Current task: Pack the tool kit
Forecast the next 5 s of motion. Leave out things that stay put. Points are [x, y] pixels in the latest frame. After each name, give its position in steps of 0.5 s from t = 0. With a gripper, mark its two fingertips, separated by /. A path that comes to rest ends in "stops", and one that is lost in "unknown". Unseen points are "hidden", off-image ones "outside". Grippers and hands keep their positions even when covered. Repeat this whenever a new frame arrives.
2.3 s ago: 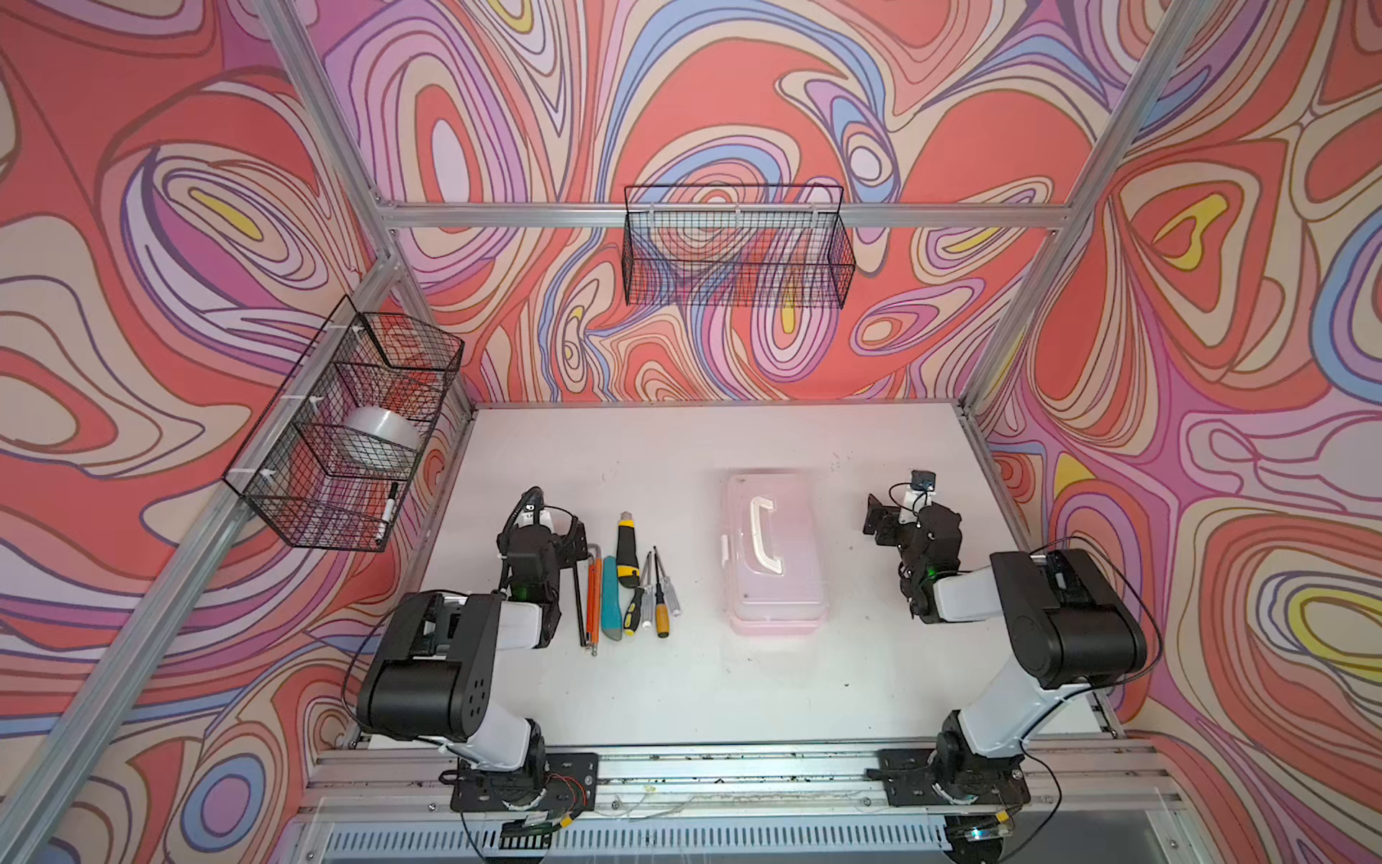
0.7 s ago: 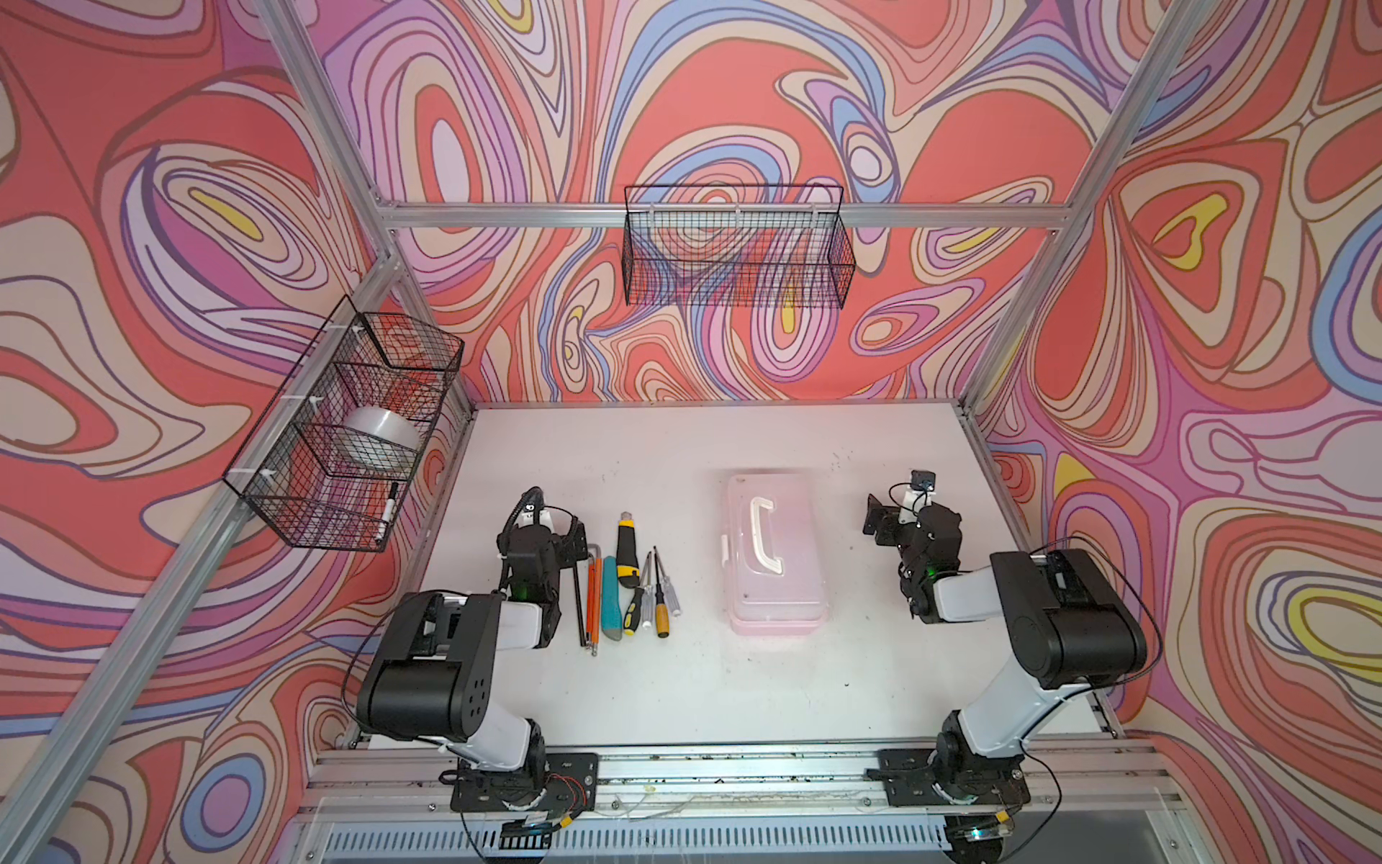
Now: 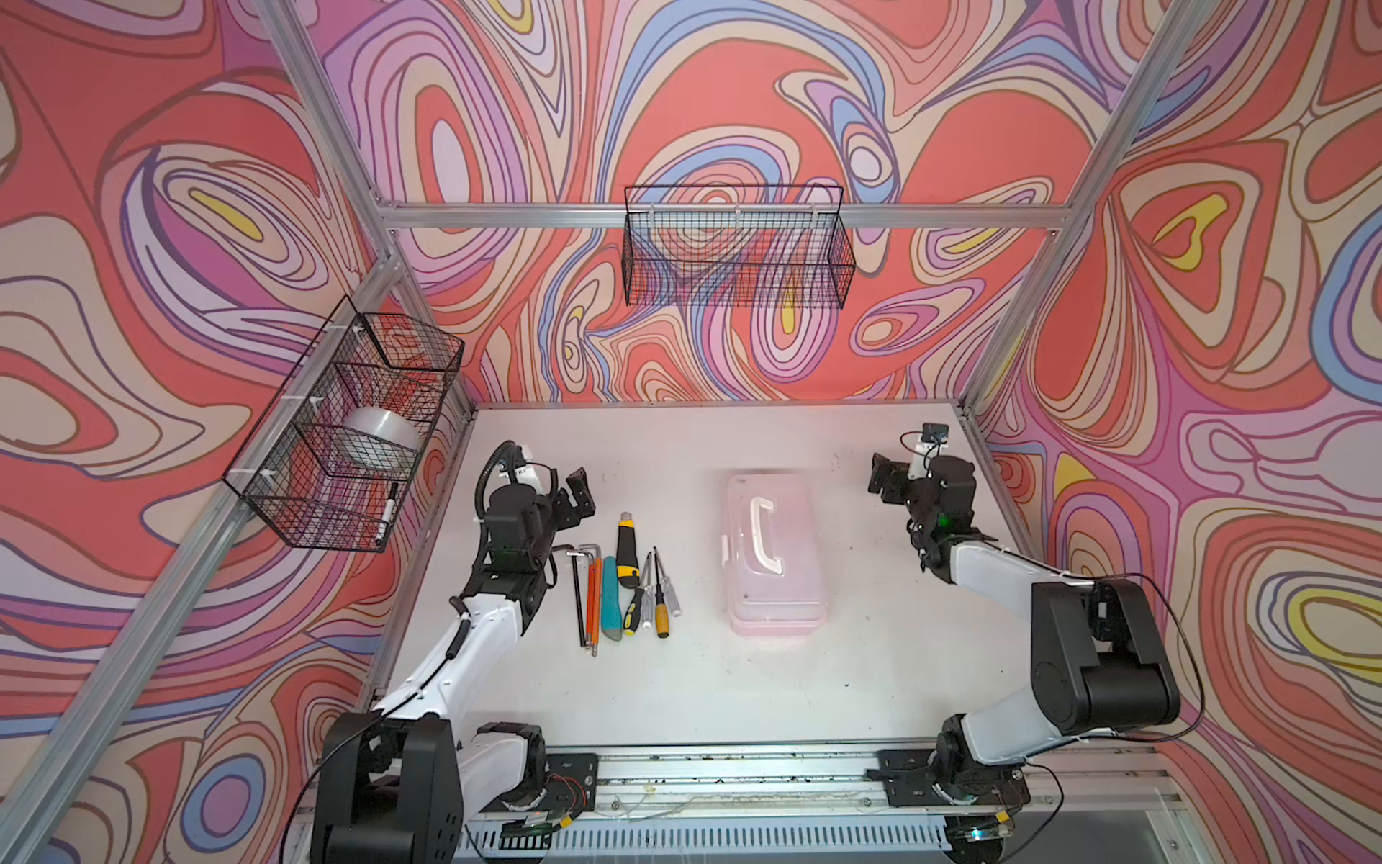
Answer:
robot's left gripper: [533, 486]/[583, 472] [592, 512]/[637, 501] [646, 528]/[686, 523] [647, 538]/[684, 531] [645, 539]/[684, 532] [646, 539]/[684, 532] [647, 540]/[685, 532] [646, 539]/[684, 531] [650, 537]/[686, 529] [662, 536]/[694, 527] [672, 538]/[700, 528]
robot's right gripper: [875, 455]/[922, 459] [845, 428]/[884, 441] [760, 480]/[785, 482] [750, 520]/[777, 520] [742, 533]/[766, 533] [732, 536]/[753, 537] [735, 531]/[750, 532] [747, 531]/[751, 532] [781, 524]/[785, 526] [786, 513]/[787, 514] [785, 513]/[786, 514]

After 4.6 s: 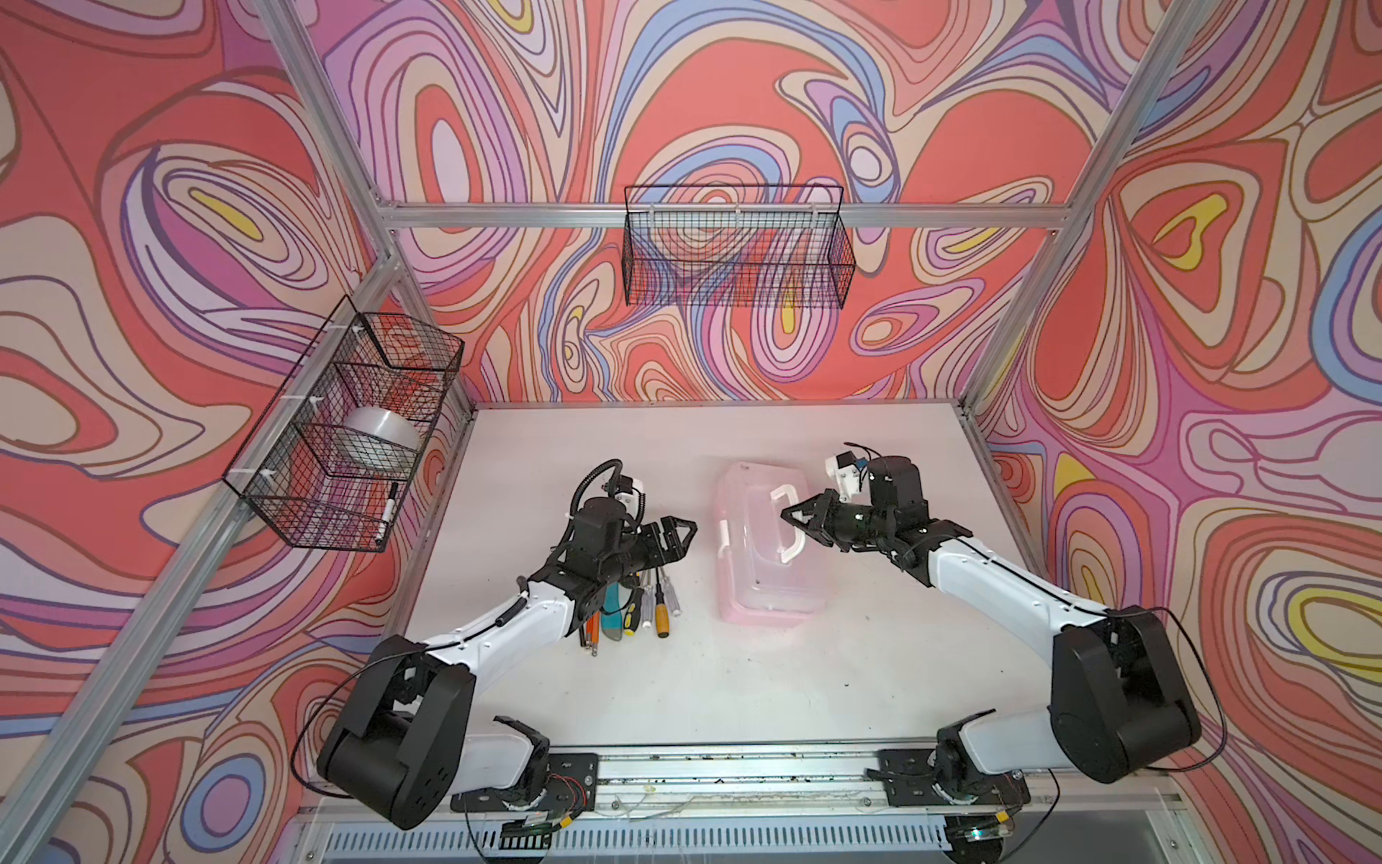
robot's left gripper: [662, 537]/[695, 527] [679, 543]/[703, 532] [696, 544]/[711, 530] [703, 538]/[715, 525] [729, 529]/[737, 517] [746, 513]/[752, 503] [744, 515]/[752, 504] [710, 500]/[730, 491] [697, 532]/[727, 523] [692, 540]/[726, 533] [693, 538]/[731, 534]
robot's right gripper: [783, 513]/[784, 514] [787, 513]/[787, 513] [792, 510]/[792, 511] [793, 509]/[793, 510] [797, 505]/[797, 505] [800, 515]/[800, 515] [807, 515]/[807, 516] [808, 499]/[808, 499] [780, 501]/[780, 501] stops

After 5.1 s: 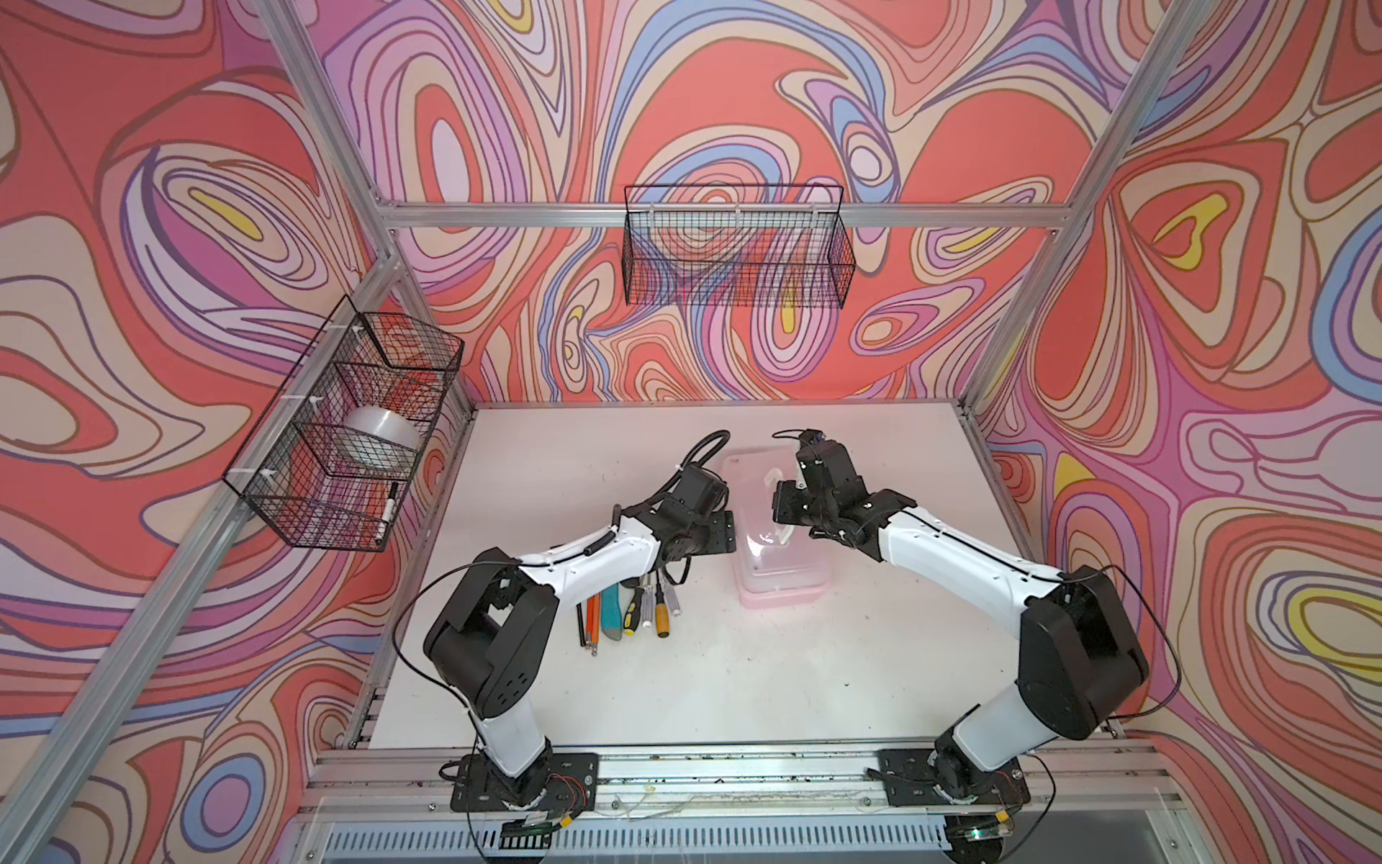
robot's left gripper: [694, 536]/[733, 532] [672, 543]/[712, 543] [672, 542]/[711, 535] [702, 534]/[733, 524] [725, 526]/[749, 514] [727, 520]/[745, 506] [713, 510]/[735, 496] [718, 516]/[741, 501] [744, 510]/[765, 496] [764, 508]/[786, 492] [719, 488]/[746, 473]
robot's right gripper: [776, 498]/[777, 498] [779, 498]/[780, 498] [809, 501]/[810, 502] [802, 506]/[802, 506] [800, 508]/[801, 508] [805, 510]/[805, 511] [805, 511]/[805, 511] [806, 514]/[806, 514] [795, 519]/[795, 519] [796, 522]/[797, 522] [809, 509]/[810, 509]

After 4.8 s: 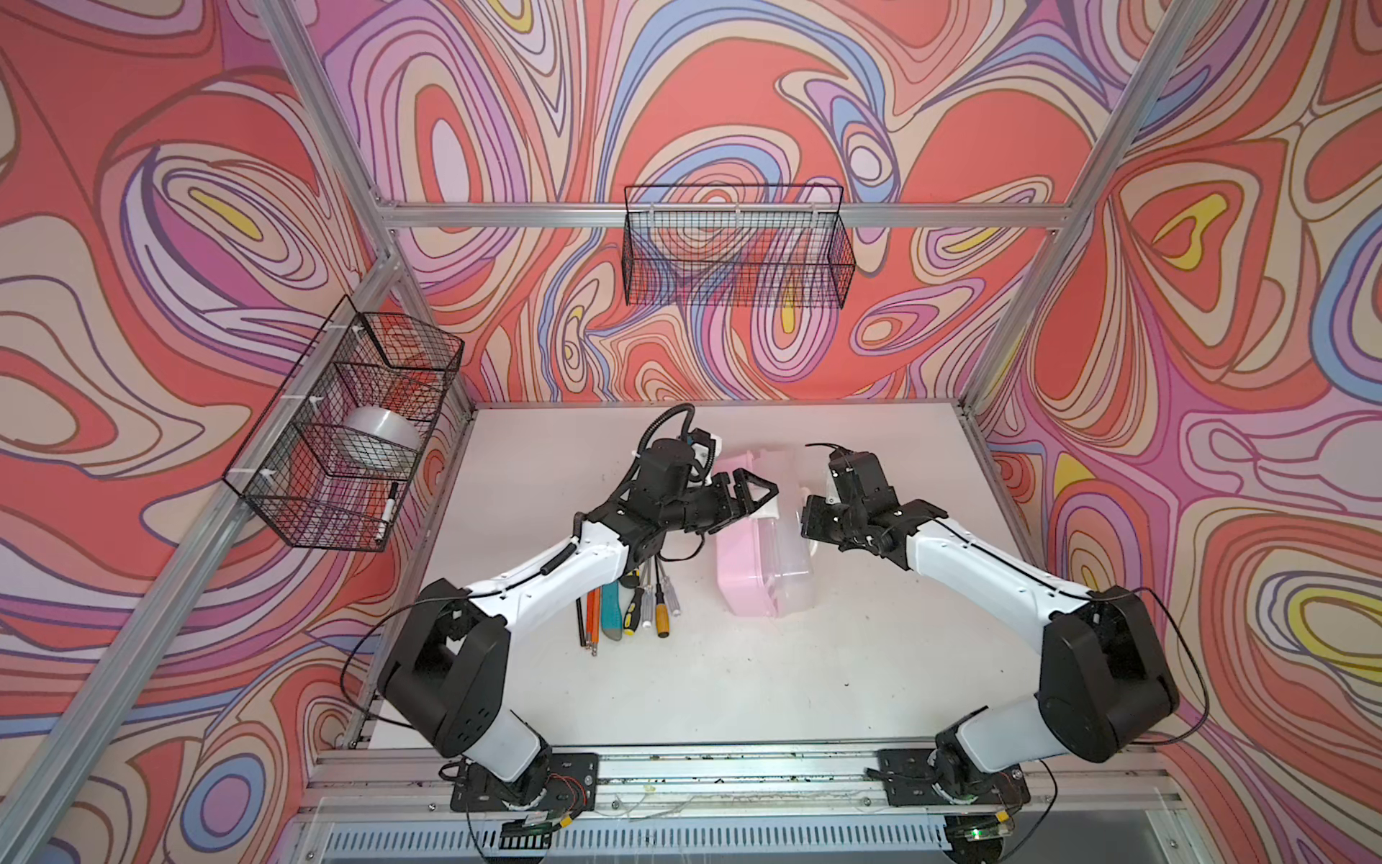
robot's left gripper: [749, 504]/[775, 490] [694, 502]/[724, 488] [692, 520]/[723, 506] [689, 527]/[721, 513] [710, 515]/[742, 499] [732, 503]/[764, 488] [766, 491]/[798, 477] [808, 480]/[841, 468] [810, 470]/[846, 456] stops
robot's right gripper: [803, 518]/[803, 518] [795, 490]/[795, 490] [778, 508]/[779, 508] [790, 498]/[790, 498] [791, 505]/[792, 505] [792, 504]/[792, 504] [808, 495]/[827, 504] [876, 495]/[911, 507] [830, 491]/[879, 492] [782, 526]/[835, 511] [817, 522]/[872, 514]

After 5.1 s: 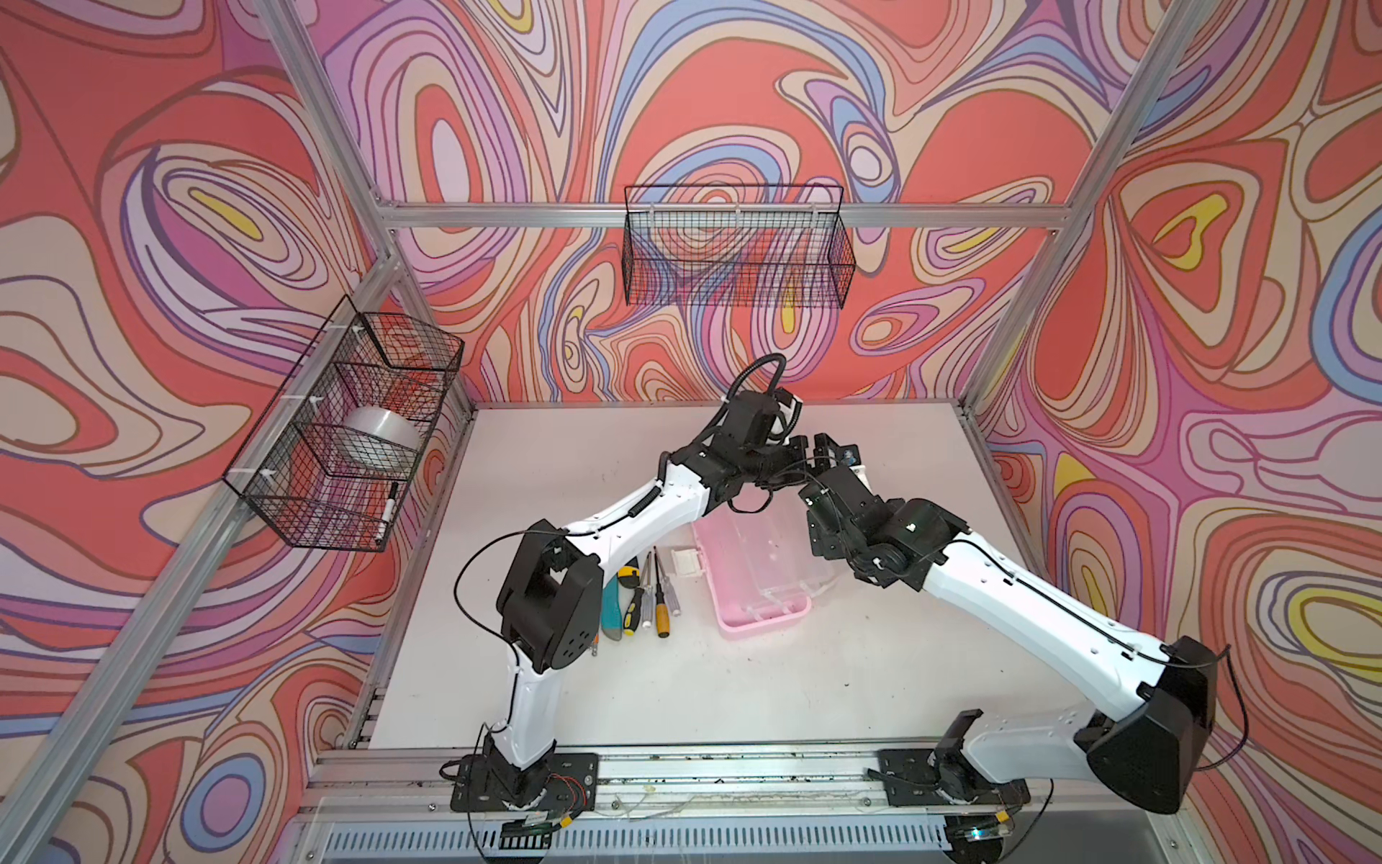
robot's left gripper: [813, 470]/[852, 460] [758, 477]/[801, 470] [694, 533]/[738, 527] [694, 519]/[725, 516] [703, 496]/[721, 495] [664, 486]/[698, 485] [576, 552]/[604, 545] [566, 589]/[578, 584] stops
robot's right gripper: [825, 522]/[880, 515] [851, 523]/[904, 521] [820, 518]/[864, 516] [802, 515]/[841, 514] [801, 512]/[839, 511] [796, 503]/[833, 502] [787, 497]/[821, 497] [780, 504]/[810, 503] stops

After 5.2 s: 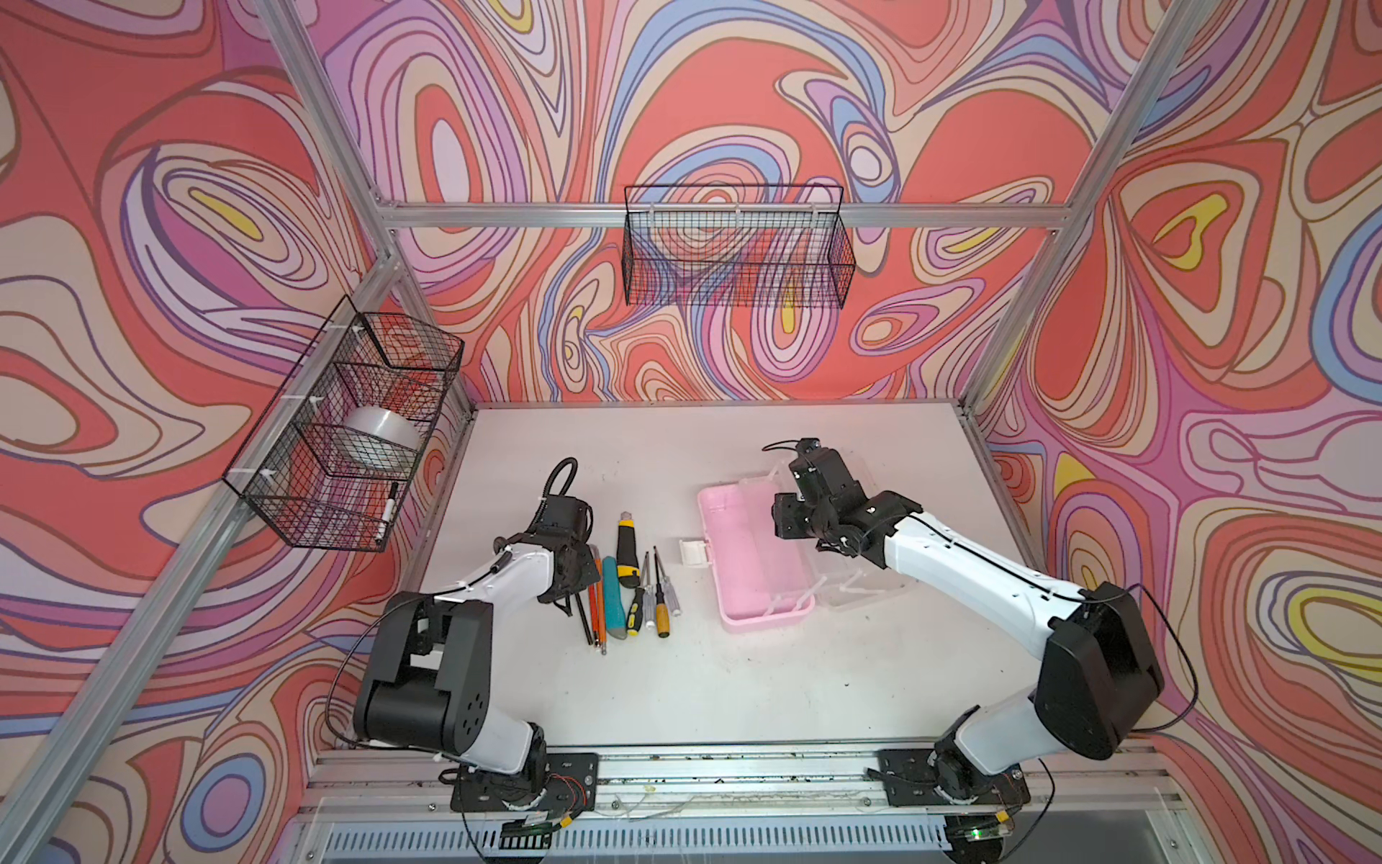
black hex key: [577, 596] [598, 575] [730, 542] [739, 554] stops
robot's left gripper: [573, 580]/[574, 579] [611, 536]/[612, 535] [732, 514]/[733, 514] [740, 531]/[741, 530] [741, 530]/[748, 528] [734, 526]/[750, 523] [716, 508]/[737, 506] [600, 553]/[616, 548] [585, 587]/[594, 584] stops
robot's right gripper: [773, 511]/[801, 509] [775, 504]/[803, 503] [792, 490]/[821, 491] [803, 498]/[831, 499] [810, 494]/[840, 497] [821, 495]/[851, 497] [817, 492]/[846, 494] [788, 488]/[814, 488] [776, 497]/[800, 498] [760, 500]/[782, 499] [694, 536]/[715, 533]

